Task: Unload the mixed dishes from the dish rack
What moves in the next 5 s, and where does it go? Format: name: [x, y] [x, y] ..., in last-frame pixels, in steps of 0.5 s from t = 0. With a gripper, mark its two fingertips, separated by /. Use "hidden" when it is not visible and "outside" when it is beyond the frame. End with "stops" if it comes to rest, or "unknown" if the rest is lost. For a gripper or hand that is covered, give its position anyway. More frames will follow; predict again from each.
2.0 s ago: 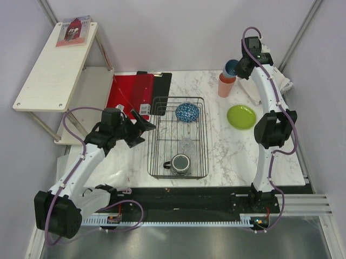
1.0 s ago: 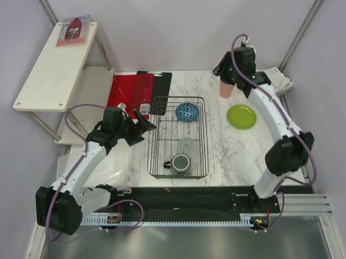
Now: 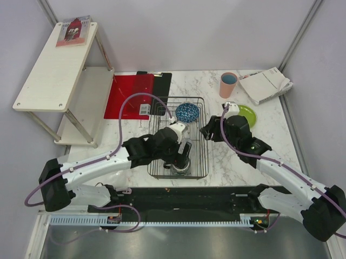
clear glass tumbler: [187, 146] hidden hidden [178, 133] [181, 134] [181, 135] [182, 133] [183, 133] [190, 121] [216, 102] [252, 85]
robot's left gripper: [171, 151]/[188, 160] [178, 141]/[196, 148] [180, 142]/[194, 147] [172, 133]/[187, 137] [173, 127]/[177, 130] [176, 127]/[174, 133] [179, 126]/[177, 131] [179, 126]/[177, 130] [179, 126]/[180, 128] [162, 130]/[173, 126] [161, 139]/[172, 133]
robot's right gripper: [201, 129]/[210, 129] [203, 126]/[212, 125] [204, 128]/[213, 127] [208, 122]/[218, 121] [203, 117]/[213, 116] [196, 124]/[201, 122] [198, 133]/[201, 128] [188, 132]/[190, 129] [191, 129]/[191, 129] [218, 108]/[218, 108] [255, 91]/[255, 91]

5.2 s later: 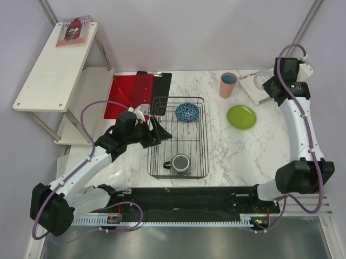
clear glass tumbler: [264, 80] [275, 96] [269, 114] [266, 115] [267, 114] hidden [267, 114] stops
robot's left gripper: [161, 141]/[171, 136] [157, 144]/[167, 139] [156, 148]/[167, 142] [157, 150]/[168, 143] [156, 149]/[168, 142] [152, 141]/[166, 138] [153, 142]/[168, 143] [167, 155]/[182, 164] [168, 158]/[182, 170] [169, 160]/[182, 172] [173, 161]/[186, 172]
robot's right gripper: [270, 89]/[270, 89] [282, 107]/[282, 107] [273, 121]/[273, 121] [270, 118]/[272, 121] [269, 91]/[274, 100] [210, 125]/[218, 127] [199, 138]/[208, 137] [196, 140]/[205, 138] [196, 142]/[205, 140] stops

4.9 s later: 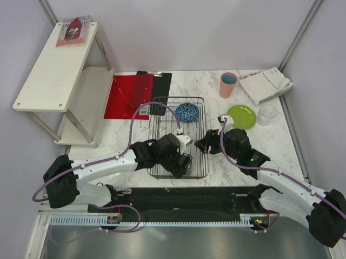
dark grey mug: [182, 165] [184, 165] [183, 163] [183, 162] [185, 161] [188, 160] [188, 158] [190, 154] [190, 155] [184, 149] [180, 135]
robot's left gripper: [172, 161]/[185, 173] [175, 160]/[189, 172] [174, 160]/[189, 171] [176, 159]/[189, 169] [177, 157]/[192, 167] [181, 155]/[195, 165] [181, 147]/[196, 158] [185, 147]/[199, 157] [185, 147]/[199, 157] [176, 143]/[191, 152] [167, 129]/[179, 131]
robot's right gripper: [195, 143]/[204, 141] [195, 144]/[204, 142] [195, 143]/[204, 140] [195, 143]/[204, 140] [196, 142]/[205, 139] [196, 142]/[204, 139] [195, 143]/[204, 140] [199, 141]/[208, 139] [200, 142]/[209, 139] [200, 132]/[209, 129] [204, 130]/[214, 127]

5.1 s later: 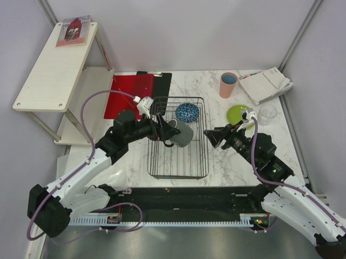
dark grey mug: [180, 133] [183, 129] [185, 125] [185, 126] [185, 126] [192, 125] [212, 118] [247, 112] [263, 119] [259, 128] [257, 131]
robot's left gripper: [169, 129]/[179, 131] [176, 125]/[179, 123] [178, 123]/[179, 121] [179, 124]/[179, 122] [180, 124]/[178, 123] [178, 123]/[183, 118] [154, 133]/[163, 121] [150, 136]/[159, 124] [150, 143]/[160, 131] [152, 146]/[162, 135] [152, 146]/[161, 135]
robot's right gripper: [204, 131]/[214, 128] [202, 139]/[210, 136] [193, 133]/[200, 130] [185, 128]/[190, 125] [188, 126]/[188, 126] [200, 126]/[200, 126] [224, 110]/[224, 110] [257, 115]/[257, 115] [270, 128]/[270, 128] [264, 144]/[264, 144] [261, 140]/[261, 140]

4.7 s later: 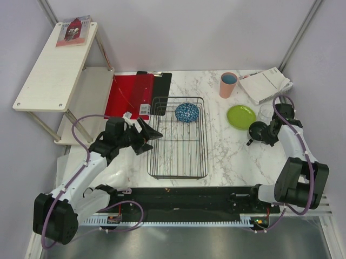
robot's left gripper: [152, 146]/[162, 135] [153, 146]/[162, 135] [154, 146]/[163, 135] [153, 146]/[163, 135] [148, 137]/[160, 129] [150, 118]/[164, 113] [143, 123]/[158, 122] [145, 133]/[158, 133] [146, 134]/[160, 134] [148, 136]/[161, 136] [155, 143]/[162, 142]
robot's right gripper: [262, 141]/[262, 141] [260, 137]/[261, 139] [261, 136]/[262, 137] [259, 131]/[265, 141] [241, 114]/[249, 122] [201, 107]/[213, 106] [197, 100]/[208, 93] [188, 103]/[196, 95] [187, 109]/[193, 102] [186, 106]/[190, 102] [187, 105]/[190, 102]

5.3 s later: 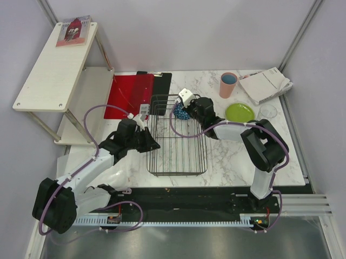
blue patterned bowl: [184, 111] [184, 110] [184, 110] [183, 110] [180, 109] [179, 107] [181, 107] [182, 103] [179, 93] [185, 83] [211, 105]
robot's left gripper: [158, 146]/[159, 146] [158, 147]/[159, 147] [158, 147]/[159, 147] [158, 147]/[159, 147] [159, 148]/[159, 148] [159, 149]/[159, 149] [159, 149]/[159, 149] [159, 149]/[159, 149] [159, 146]/[160, 146] [158, 129]/[161, 128] [151, 120]/[161, 118]
robot's right gripper: [188, 102]/[189, 102] [188, 99]/[188, 99] [187, 96]/[191, 93] [185, 101]/[189, 97] [187, 99]/[187, 99] [185, 99]/[185, 99] [187, 101]/[187, 101] [191, 97]/[191, 97] [193, 90]/[193, 90] [195, 83]/[195, 83] [225, 109]/[225, 109]

